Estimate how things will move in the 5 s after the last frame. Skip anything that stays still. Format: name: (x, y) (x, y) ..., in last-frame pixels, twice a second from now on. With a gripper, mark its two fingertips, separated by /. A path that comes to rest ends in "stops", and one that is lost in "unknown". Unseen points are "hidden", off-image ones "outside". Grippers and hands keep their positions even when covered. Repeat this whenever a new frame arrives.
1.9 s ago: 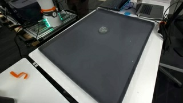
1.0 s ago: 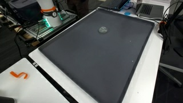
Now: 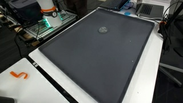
thin wooden stick: hidden hidden hidden hidden hidden (103, 2) (107, 6) (107, 10) (107, 13) (110, 14) (113, 15)
gripper: outside outside outside outside outside outside (109, 1)/(110, 1) (109, 8)/(109, 8) (109, 8)/(109, 8) (112, 7)/(112, 7) (114, 9)/(114, 9)

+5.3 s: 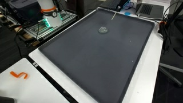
thin wooden stick: (114, 16) (117, 17) (118, 18) (118, 18) (117, 20) (116, 21) (115, 22) (110, 22) (108, 21) (107, 20) (107, 19)
gripper: (117, 11)/(117, 11) (121, 13)/(121, 13) (121, 15)/(122, 14) (121, 15)/(122, 14) (120, 17)/(121, 16) (120, 20)/(120, 19) (116, 22)/(116, 20) (111, 21)/(111, 19) (108, 19)/(108, 18) (107, 19)/(107, 18) (107, 18)/(108, 16)

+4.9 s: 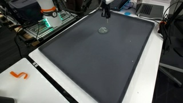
thin wooden stick: (108, 19) (107, 17) (106, 15) (105, 17) (102, 25) (102, 27) (102, 27) (102, 27) (103, 25) (104, 18) (104, 16)
gripper: (107, 18)/(108, 17) (107, 14)/(108, 13) (106, 12)/(107, 11) (106, 13)/(106, 12) (103, 23)/(103, 22) (103, 25)/(103, 24) (103, 26)/(103, 25) (103, 26)/(103, 25) (103, 23)/(104, 22) (105, 15)/(105, 14) (104, 13)/(105, 12)

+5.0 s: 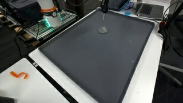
thin wooden stick: (104, 16) (105, 14) (105, 9) (107, 10) (109, 14) (112, 17) (114, 18) (115, 19) (116, 20) (117, 20) (118, 19)
gripper: (104, 13)/(105, 12) (106, 10)/(106, 9) (107, 5)/(107, 4) (109, 5)/(109, 5) (113, 9)/(113, 9) (115, 12)/(115, 12) (117, 14)/(117, 14) (118, 15)/(118, 15) (119, 16)/(119, 16) (120, 16)/(120, 15) (121, 15)/(121, 15)

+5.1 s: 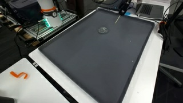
thin wooden stick: (118, 19) (117, 19) (115, 19) (114, 19) (111, 19) (109, 20) (106, 20) (104, 20) stops
gripper: (121, 15)/(121, 15) (121, 14)/(122, 13) (117, 16)/(118, 15) (114, 17)/(114, 16) (111, 18)/(112, 16) (107, 18)/(108, 17) (105, 19)/(105, 18) (103, 20)/(103, 18) (102, 21)/(102, 19) stops

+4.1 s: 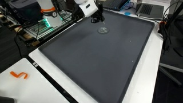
thin wooden stick: (103, 21) (103, 21) (103, 20) (104, 19) (104, 17) (104, 15) (105, 9) (107, 5) (108, 4) (108, 8) (108, 14)
gripper: (102, 21)/(102, 19) (101, 21)/(101, 19) (101, 20)/(102, 18) (102, 18)/(103, 17) (102, 17)/(103, 15) (104, 11)/(105, 10) (106, 4)/(107, 4) outside outside outside (110, 13)/(111, 12)

